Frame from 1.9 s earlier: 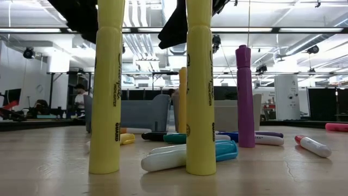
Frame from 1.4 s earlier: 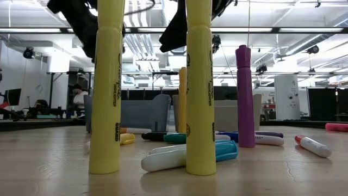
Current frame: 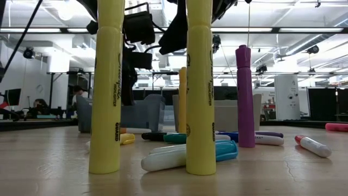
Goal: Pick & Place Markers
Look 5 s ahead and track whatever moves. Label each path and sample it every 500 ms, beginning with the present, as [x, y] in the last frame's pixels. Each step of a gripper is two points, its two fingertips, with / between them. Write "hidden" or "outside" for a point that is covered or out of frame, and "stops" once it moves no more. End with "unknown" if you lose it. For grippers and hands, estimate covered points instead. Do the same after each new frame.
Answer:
robot's left gripper: [129, 101]/[128, 101] [128, 107]/[126, 107] [108, 74]/[106, 71] [74, 39]/[66, 28] [60, 9]/outside [46, 19]/outside outside outside outside outside outside
robot's right gripper: [160, 45]/[161, 52] [161, 46]/[161, 53] [162, 47]/[162, 54] [162, 48]/[163, 56] [164, 42]/[163, 51] [165, 38]/[164, 48] [164, 37]/[164, 47] [161, 33]/[161, 44] [157, 28]/[157, 39] stops

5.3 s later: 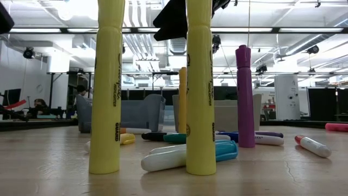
green marker: hidden hidden hidden hidden [82, 15] hidden hidden hidden [148, 30] hidden [225, 91]
robot's right gripper: [155, 26]/[156, 38] [154, 24]/[154, 36] [153, 24]/[154, 36] [151, 21]/[152, 33] outside outside outside outside [186, 49]/[187, 50] [220, 78]/[221, 77] [229, 97]/[229, 97]

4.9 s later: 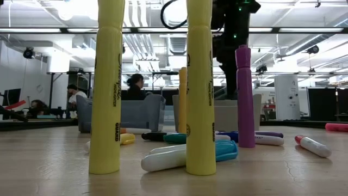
robot's left gripper: outside outside outside outside outside outside outside outside outside outside [13, 21]/outside
robot's right gripper: [230, 96]/[230, 96] [219, 91]/[221, 90] [200, 62]/[202, 64] [173, 0]/[175, 11] outside outside outside outside outside outside outside

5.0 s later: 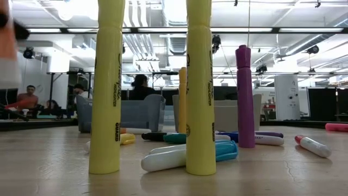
orange and white marker: [5, 35] [58, 28] [72, 22] [77, 18] [81, 15] [87, 21] [95, 17] [126, 33] [181, 33] [204, 77] hidden
robot's left gripper: [13, 21]/outside [67, 13]/[61, 4] [80, 11]/[75, 2] [80, 0]/outside [81, 1]/outside [84, 3]/outside [86, 7]/outside [82, 20]/[68, 3] [74, 21]/[56, 2] [72, 20]/[54, 0] [66, 27]/[44, 4]
robot's right gripper: outside outside outside outside outside outside outside [108, 0]/[112, 6] [169, 25]/[172, 25] [191, 73]/[193, 73] [200, 90]/[205, 89]

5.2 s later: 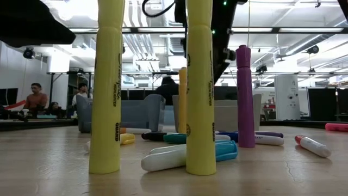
orange highlighter: [183, 101] [183, 101] [183, 101] [183, 101] [174, 99] [163, 98] [155, 101] [148, 105] hidden hidden hidden
robot's left gripper: [63, 29]/[39, 5] [64, 29]/[40, 6] [64, 29]/[40, 6] [63, 29]/[40, 6] [64, 29]/[40, 6] [64, 29]/[40, 6] [63, 30]/[40, 7] [63, 30]/[40, 8] [61, 44]/[40, 25] [61, 43]/[40, 23] [58, 44]/[35, 22]
robot's right gripper: [204, 89]/[210, 87] [193, 60]/[199, 64] [172, 51]/[180, 60] [176, 66]/[184, 73] [180, 75]/[186, 79] [157, 57]/[158, 59] [146, 48]/[150, 50] [144, 53]/[153, 58] [127, 16]/[136, 34] outside outside

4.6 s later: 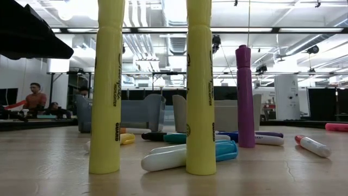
yellow highlighter: [107, 84] [107, 84] [107, 84] [104, 83] [97, 75] [76, 36] [48, 9] [42, 5] [57, 6] [68, 14] [91, 37]
robot's left gripper: [62, 43]/[41, 23] [58, 44]/[35, 23] [57, 47]/[35, 27] [57, 48]/[35, 27] [57, 48]/[35, 27] [49, 44]/[20, 18] [53, 34]/[23, 5] [51, 33]/[34, 16] [55, 33]/[46, 24] [70, 45]/[65, 39] [88, 54]/[88, 52]
robot's right gripper: outside outside outside/[112, 19] [104, 16]/[118, 50] outside/[93, 3] outside outside outside outside outside outside

